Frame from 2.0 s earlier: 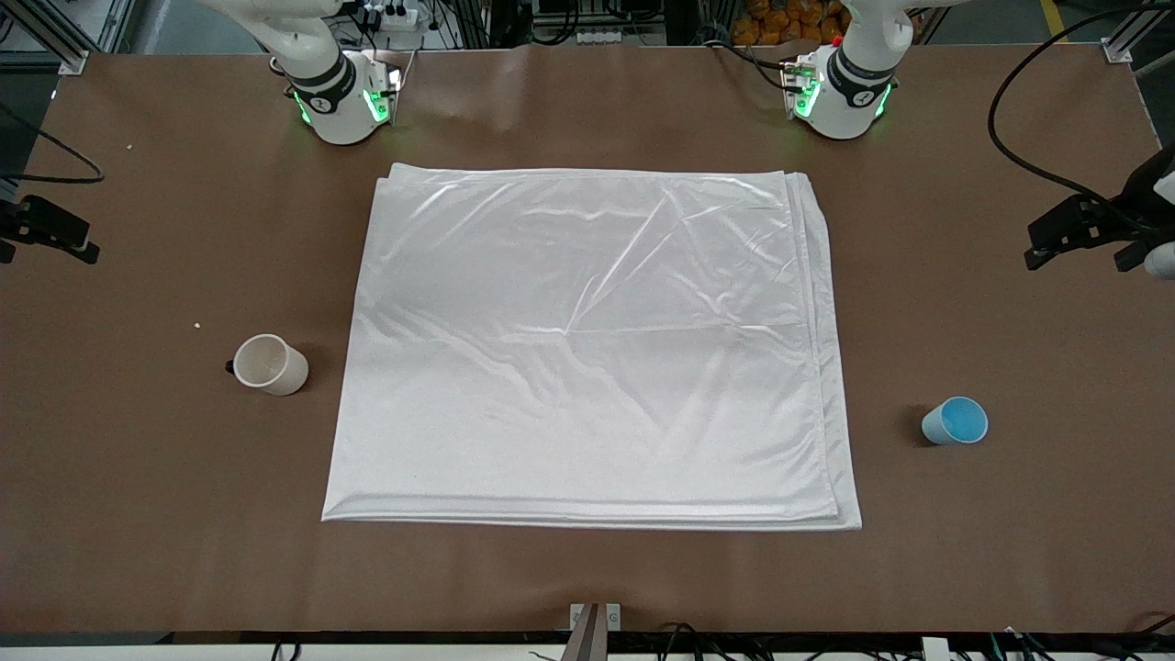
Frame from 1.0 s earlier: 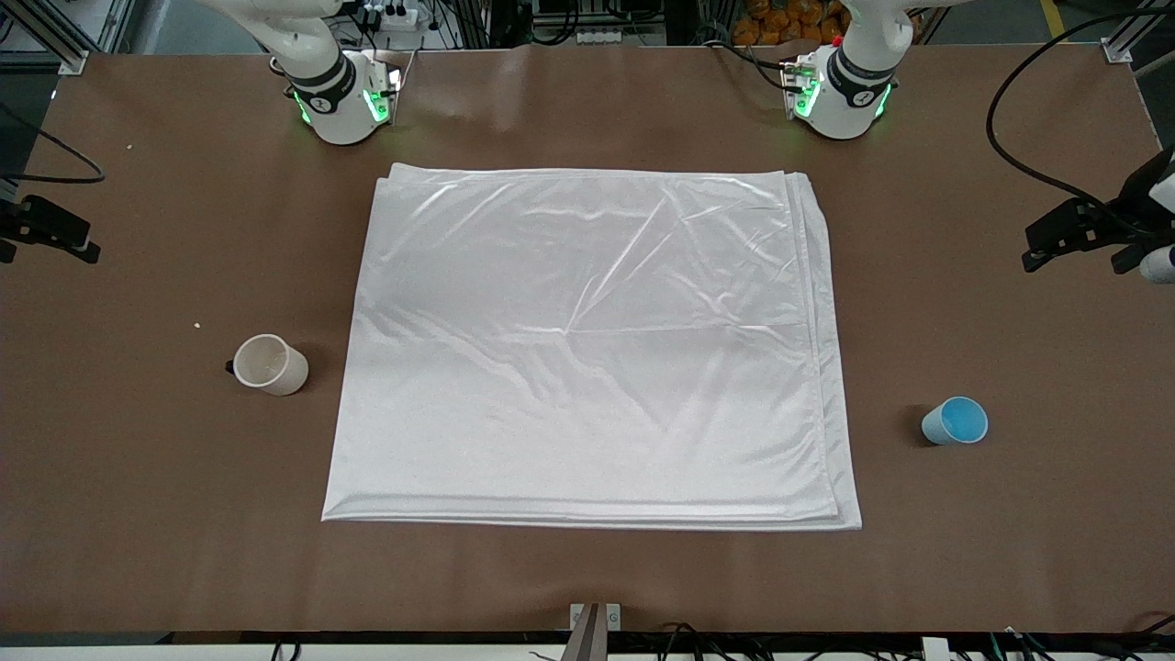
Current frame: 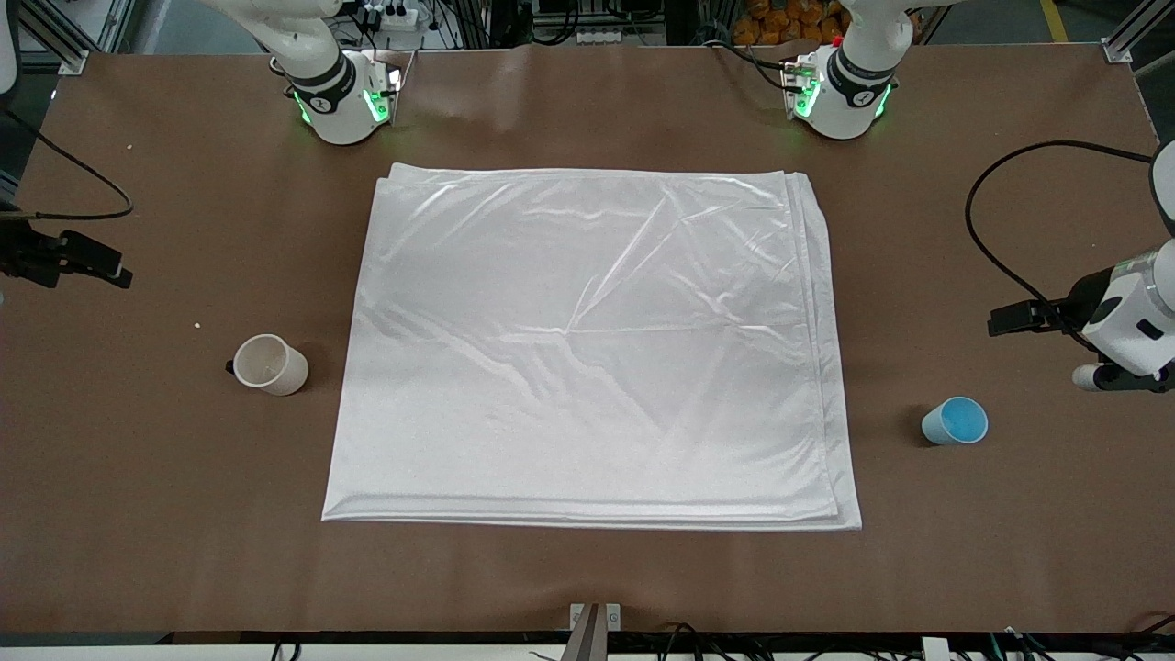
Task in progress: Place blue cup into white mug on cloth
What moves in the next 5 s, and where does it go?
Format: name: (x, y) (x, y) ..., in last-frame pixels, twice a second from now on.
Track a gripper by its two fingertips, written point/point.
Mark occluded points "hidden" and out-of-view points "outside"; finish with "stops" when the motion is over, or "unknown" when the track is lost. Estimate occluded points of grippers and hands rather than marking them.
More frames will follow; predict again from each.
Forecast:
robot's left gripper: (993, 330)/(1060, 327) (1013, 366)/(1075, 359) (995, 398)/(1055, 391) (972, 415)/(1027, 408) (965, 421)/(1019, 414) (954, 423)/(1006, 417) (960, 422)/(984, 420) (970, 422)/(972, 421) (977, 427)/(979, 427) stops
robot's right gripper: (60, 280)/(127, 281) (125, 331)/(186, 323) (153, 355)/(209, 334) (156, 384)/(203, 348) (178, 398)/(211, 353) (195, 402)/(217, 354) (216, 405)/(229, 357) (226, 404)/(235, 357) (228, 404)/(236, 357) (232, 398)/(237, 365) (233, 391)/(234, 380)

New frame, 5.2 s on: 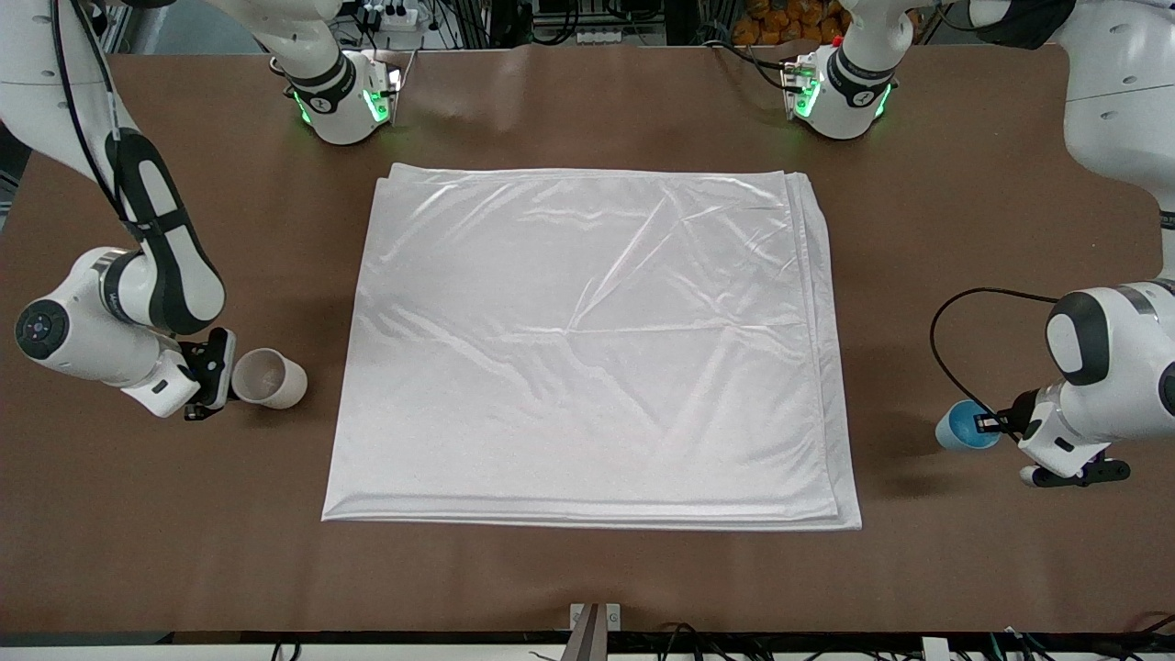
white mug: (268, 378) (316, 388) (408, 379) (487, 358) (539, 340) (563, 330) stops
blue cup: (967, 426) (970, 420) (960, 409) (923, 406) (874, 404) (819, 396) (754, 377) (697, 353) hidden hidden hidden
robot's left gripper: (986, 427)/(988, 427) (988, 420)/(990, 420) (980, 408)/(982, 407) (939, 406)/(941, 406) (892, 404)/(894, 403) (831, 398)/(833, 398) (769, 379)/(771, 379) (714, 355)/(716, 354) (674, 331)/(676, 331) (626, 297)/(628, 297) (602, 283)/(604, 282)
robot's right gripper: (233, 396)/(235, 386) (277, 411)/(278, 401) (377, 403)/(378, 392) (440, 385)/(441, 374) (500, 356)/(501, 346) (522, 346)/(523, 337) (527, 348)/(527, 339) (524, 365)/(526, 336) (450, 394)/(465, 343) (329, 384)/(363, 330) (200, 352)/(256, 301)

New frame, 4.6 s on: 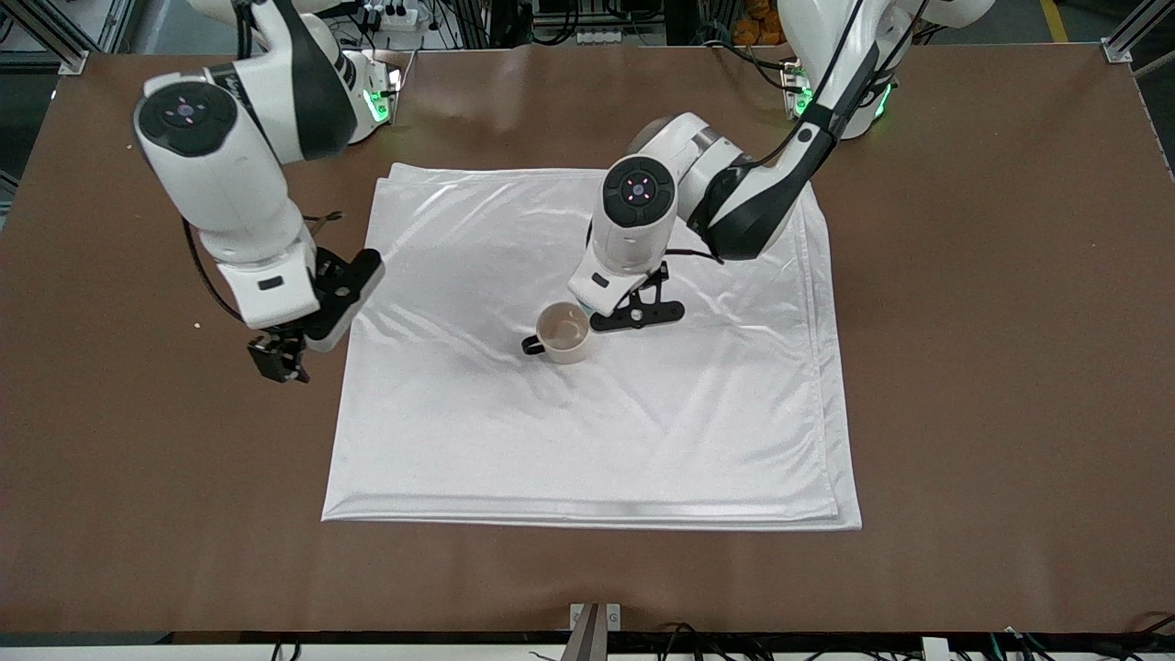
blue cup: hidden hidden (566, 297) (564, 305) (566, 316) (575, 327) stops
robot's left gripper: (619, 291)/(621, 291) (598, 283)/(600, 283) (582, 292)/(584, 292) (578, 301)/(580, 301) (583, 310)/(585, 309) (594, 323)/(596, 323) (592, 325)/(598, 324) (573, 327)/(614, 321) (600, 350)/(652, 342) (705, 405)/(758, 396) (803, 433)/(858, 426)
robot's right gripper: (301, 377)/(340, 324) (186, 349)/(244, 299) (110, 338)/(180, 290) (87, 320)/(166, 281) (90, 297)/(173, 278) (107, 277)/(188, 273) (102, 275)/(182, 271) (64, 271)/(142, 272) (54, 269)/(129, 272) stops

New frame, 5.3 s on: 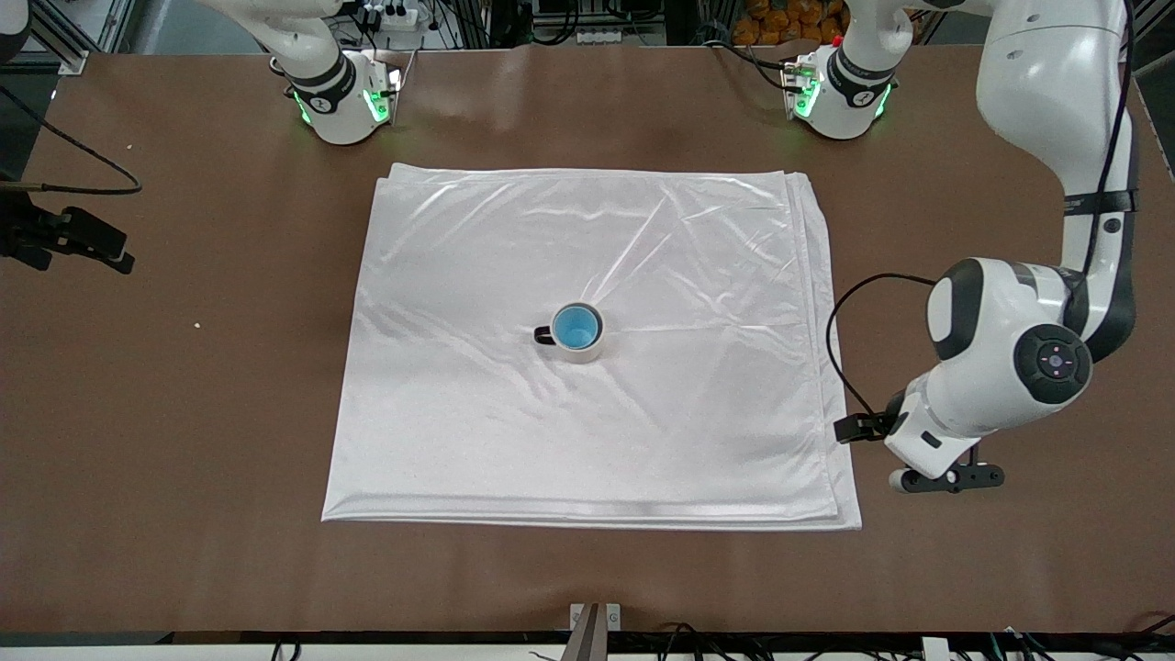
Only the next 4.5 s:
robot's left gripper: (843, 438)/(900, 434) (920, 407)/(984, 403) (1003, 315)/(1076, 309) (1024, 228)/(1103, 224) (1039, 219)/(1119, 217) (1041, 213)/(1121, 212) (1032, 213)/(1111, 212) (1023, 225)/(1100, 225) (1033, 240)/(1112, 239) (1037, 243)/(1117, 241)

